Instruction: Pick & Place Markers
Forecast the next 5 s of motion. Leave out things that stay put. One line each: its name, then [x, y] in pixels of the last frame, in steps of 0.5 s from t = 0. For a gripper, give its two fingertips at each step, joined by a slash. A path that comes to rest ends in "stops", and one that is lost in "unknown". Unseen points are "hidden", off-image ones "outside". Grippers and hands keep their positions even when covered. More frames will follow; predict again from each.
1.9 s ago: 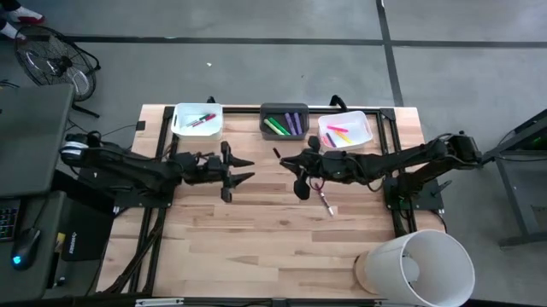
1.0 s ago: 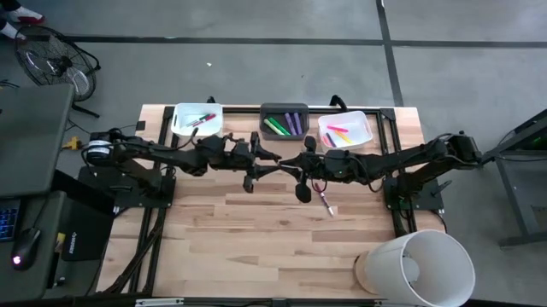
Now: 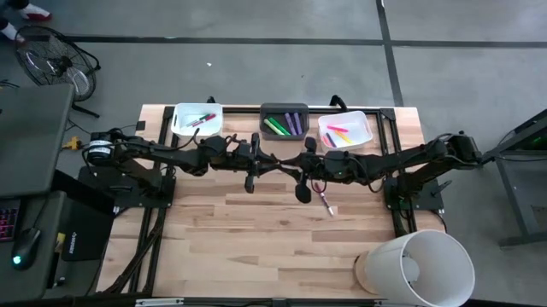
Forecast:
black-capped marker: [280, 165] [278, 166] [258, 154] [238, 142] [219, 130] hidden hidden hidden hidden hidden hidden
robot's left gripper: [281, 163]/[281, 166] [281, 165]/[281, 167] [276, 154]/[276, 156] [252, 140]/[252, 142] [225, 131]/[226, 133] [204, 118]/[205, 119] [199, 116]/[201, 118] [203, 121]/[204, 123] [201, 124]/[203, 126] stops
robot's right gripper: [278, 166]/[279, 164] [284, 159]/[287, 152] [296, 160]/[300, 153] [300, 168]/[304, 162] [300, 177]/[303, 171] stops

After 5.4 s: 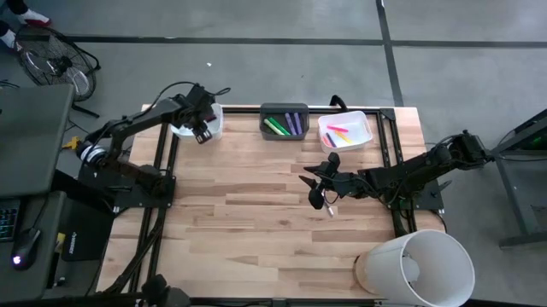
robot's left gripper: [198, 120]/[202, 126] [220, 128]/[222, 134] [240, 161]/[240, 168] [249, 186]/[248, 194] [243, 187]/[241, 195] stops
robot's right gripper: [299, 176]/[302, 170] [299, 176]/[303, 169] [299, 179]/[302, 173] [312, 177]/[317, 173] [319, 193]/[324, 189] [322, 202]/[327, 198] [325, 205]/[330, 201] [328, 210]/[332, 206] [329, 210]/[332, 207] [330, 209]/[331, 208] [328, 206]/[329, 205]

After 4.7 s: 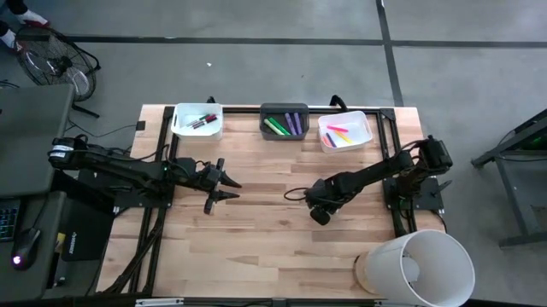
magenta-capped marker: hidden hidden hidden [268, 179] [260, 171] [259, 171] [258, 171] [258, 171] [257, 171] [256, 165] [234, 140]
robot's left gripper: [242, 188]/[240, 196] [242, 187]/[240, 195] [242, 185]/[241, 193] [243, 179]/[242, 187] [245, 165]/[245, 173] [262, 162]/[263, 171] [266, 165]/[266, 171] [266, 170]/[266, 171] [266, 170]/[266, 172] [263, 164]/[263, 166] [241, 139]/[242, 140]
robot's right gripper: [330, 208]/[331, 208] [326, 202]/[326, 202] [298, 194]/[298, 194] [273, 185]/[273, 185] [263, 176]/[263, 175] [260, 174]/[260, 174] [261, 176]/[261, 175] [261, 176]/[261, 175] [261, 176]/[262, 171] [273, 165]/[277, 157] [286, 169]/[290, 161]

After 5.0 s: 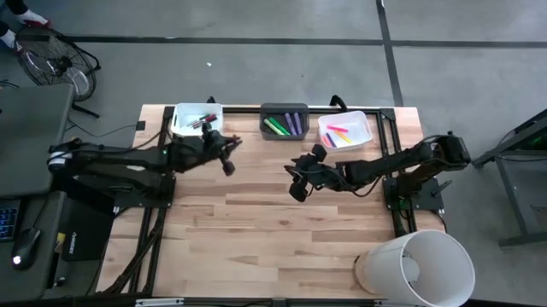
magenta-capped marker: [234, 140] [217, 122] [206, 112] [201, 110] hidden hidden hidden hidden hidden hidden hidden
robot's left gripper: [241, 139]/[242, 140] [223, 123]/[224, 124] [208, 110]/[210, 111] [203, 109]/[205, 110] [201, 114]/[203, 115] [202, 116]/[203, 118] [204, 121]/[205, 122] stops

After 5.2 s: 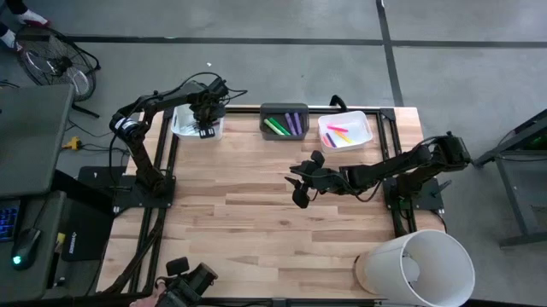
robot's left gripper: [203, 120]/[204, 125] [206, 120]/[206, 121] [219, 133]/[219, 133] [226, 161]/[226, 161] [231, 177]/[231, 177] [226, 179]/[226, 179] [223, 178]/[223, 178] [223, 180]/[223, 180] [222, 179]/[222, 179] [222, 177]/[222, 177] [221, 182]/[221, 182]
robot's right gripper: [285, 177]/[289, 170] [287, 179]/[290, 171] [309, 170]/[313, 163] [321, 169]/[324, 162] [319, 169]/[322, 162] [328, 166]/[330, 160] [328, 168]/[330, 160] [326, 171]/[328, 164] [327, 184]/[328, 178] [333, 176]/[335, 169] [341, 188]/[340, 181]

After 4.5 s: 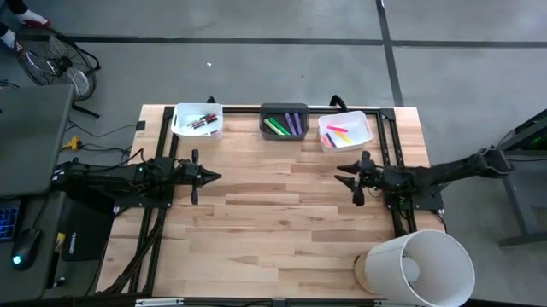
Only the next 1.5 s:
robot's right gripper: [333, 176]/[335, 169] [341, 188]/[340, 181] stops

